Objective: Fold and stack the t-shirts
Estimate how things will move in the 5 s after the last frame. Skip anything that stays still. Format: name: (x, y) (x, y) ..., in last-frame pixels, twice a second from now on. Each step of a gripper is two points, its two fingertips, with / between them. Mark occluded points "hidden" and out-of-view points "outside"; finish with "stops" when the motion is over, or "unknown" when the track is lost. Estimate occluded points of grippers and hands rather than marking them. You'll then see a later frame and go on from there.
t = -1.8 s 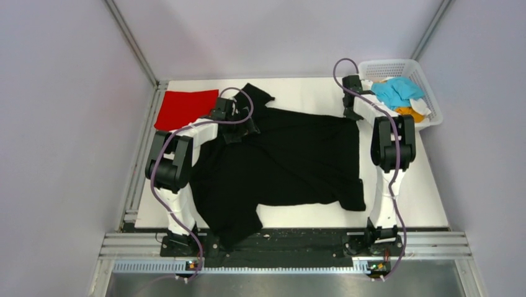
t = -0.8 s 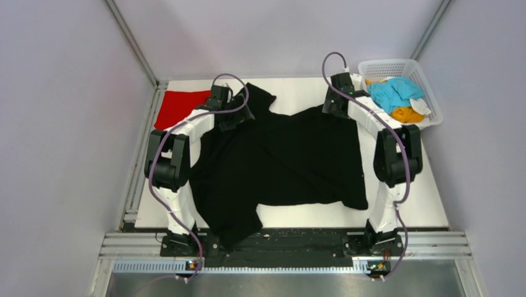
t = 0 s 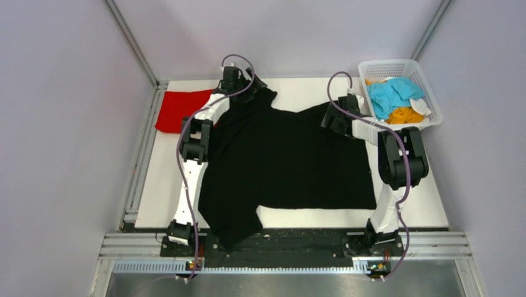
black t-shirt: (275, 160) (277, 157) (277, 156) (278, 156) (279, 156) (284, 151) stops
robot's left gripper: (253, 98)/(265, 86) (252, 87)/(260, 73) (250, 88)/(261, 75) (251, 128)/(271, 124) (236, 157)/(256, 150) (244, 137)/(260, 129) (247, 163)/(269, 161) (232, 221)/(254, 226) (246, 221)/(246, 221) (254, 209)/(254, 209) (252, 199)/(252, 199)
robot's right gripper: (326, 125)/(346, 133) (332, 117)/(352, 124) (324, 115)/(345, 119) (317, 150)/(340, 152) (306, 163)/(328, 165) (318, 148)/(338, 154) (326, 146)/(348, 152) (332, 155)/(354, 162) (343, 155)/(365, 165) (358, 168)/(376, 185) (363, 187)/(375, 205)

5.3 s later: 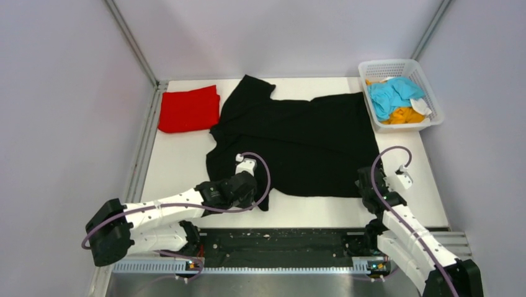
black t-shirt: (285, 148) (285, 147) (281, 151) (279, 156) (284, 152) (287, 145) (286, 140) (284, 139) stops
robot's left gripper: (252, 199)/(252, 199) (254, 195)/(254, 195) (245, 215)/(245, 215) (238, 230)/(238, 230) (249, 202)/(249, 202) (236, 174)/(236, 174) (235, 151)/(235, 151) (217, 131)/(238, 123) (224, 165)/(243, 156) stops
robot's right gripper: (364, 182)/(372, 194) (366, 182)/(366, 183) (361, 181)/(361, 182) (362, 192)/(362, 193) (358, 193)/(359, 193) (369, 178)/(370, 179) (362, 161)/(364, 162) (348, 137)/(360, 141) (326, 153)/(346, 157) (323, 125)/(342, 130) (359, 146)/(380, 156)

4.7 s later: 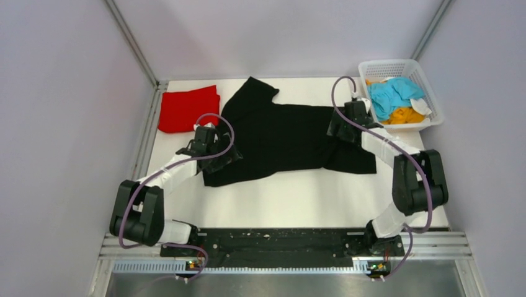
black t-shirt: (284, 136) (284, 136) (284, 138) (287, 151) (284, 162) (284, 164) (283, 164) (278, 167) stops
robot's left gripper: (223, 166)/(241, 157) (227, 168)/(244, 158) (226, 167)/(243, 155) (217, 179)/(235, 166) (210, 194)/(228, 181) (210, 177)/(228, 164) (219, 173)/(237, 160) (204, 181)/(221, 166) (198, 182)/(215, 166) (231, 98)/(252, 91) (240, 97)/(258, 92)
robot's right gripper: (332, 131)/(354, 137) (371, 161)/(384, 170) (373, 164)/(374, 164) (386, 179)/(387, 180) (386, 179)/(402, 194) (338, 159)/(361, 167) (319, 167)/(342, 169) (335, 151)/(359, 159) (339, 150)/(363, 158) (339, 151)/(363, 159) (340, 155)/(364, 162)

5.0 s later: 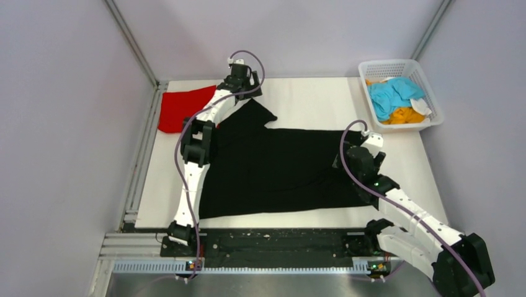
black t-shirt: (275, 168) (275, 168) (275, 168) (275, 168) (275, 168) (275, 169) (275, 169) (276, 170) (276, 171) (278, 173) (280, 178)
robot's left gripper: (239, 97)/(258, 92) (247, 100)/(264, 93) (251, 102)/(265, 96) (253, 106)/(258, 105) (252, 109)/(252, 109) (246, 108)/(246, 108) (242, 112)/(242, 112) (238, 116)/(238, 116) (237, 117)/(237, 117) (237, 136)/(237, 136) (235, 163)/(235, 163)
robot's right gripper: (340, 155)/(364, 162) (340, 156)/(365, 163) (340, 156)/(365, 163) (340, 156)/(365, 163) (343, 157)/(367, 164) (352, 137)/(374, 147) (345, 124)/(359, 130) (353, 134)/(360, 137) (356, 136)/(356, 136) stops

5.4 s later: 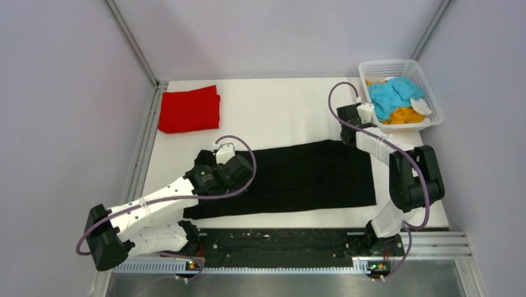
black t-shirt: (280, 179) (280, 180) (282, 180) (285, 180) (287, 183) (288, 183) (286, 182) (286, 181) (286, 179) (293, 158) (284, 150)
robot's left gripper: (239, 187)/(239, 187) (231, 195)/(254, 193) (243, 182)/(265, 179) (258, 186)/(281, 191) (277, 196)/(298, 206) (253, 180)/(276, 184) (230, 181)/(248, 170) (229, 180)/(246, 166) (228, 177)/(244, 164) (248, 129)/(262, 115) (277, 92)/(285, 78)
robot's right gripper: (355, 140)/(356, 141) (371, 151)/(391, 162) (361, 152)/(384, 164) (354, 147)/(377, 158) (347, 149)/(370, 157) (344, 151)/(366, 159) (278, 176)/(297, 167) (269, 178)/(288, 167) (286, 163)/(309, 157) (312, 156)/(332, 160) (263, 176)/(280, 172)

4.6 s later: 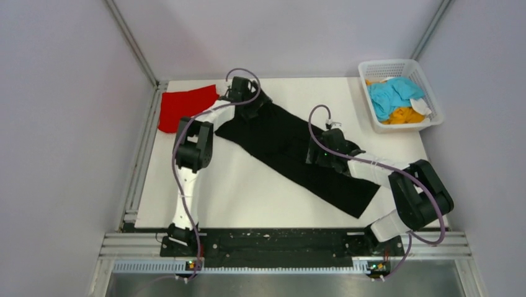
black t-shirt: (296, 150) (279, 149) (276, 148) (275, 148) stops
robot's left gripper: (258, 115)/(271, 101) (275, 89)/(283, 75) (263, 86)/(274, 73) (245, 102)/(263, 92) (250, 170)/(269, 164) (241, 177)/(260, 171) (248, 188)/(267, 185) (250, 192)/(269, 190) (242, 199)/(262, 196) (243, 215)/(258, 212) (251, 215)/(254, 214)
robot's right gripper: (306, 158)/(326, 161) (259, 170)/(277, 166) (272, 167)/(289, 162) (288, 193)/(297, 189) (300, 201)/(305, 198) (305, 200)/(305, 200) (297, 199)/(298, 199) (288, 204)/(289, 203) (277, 210)/(288, 205) (296, 200)/(305, 197) (306, 210)/(313, 209)

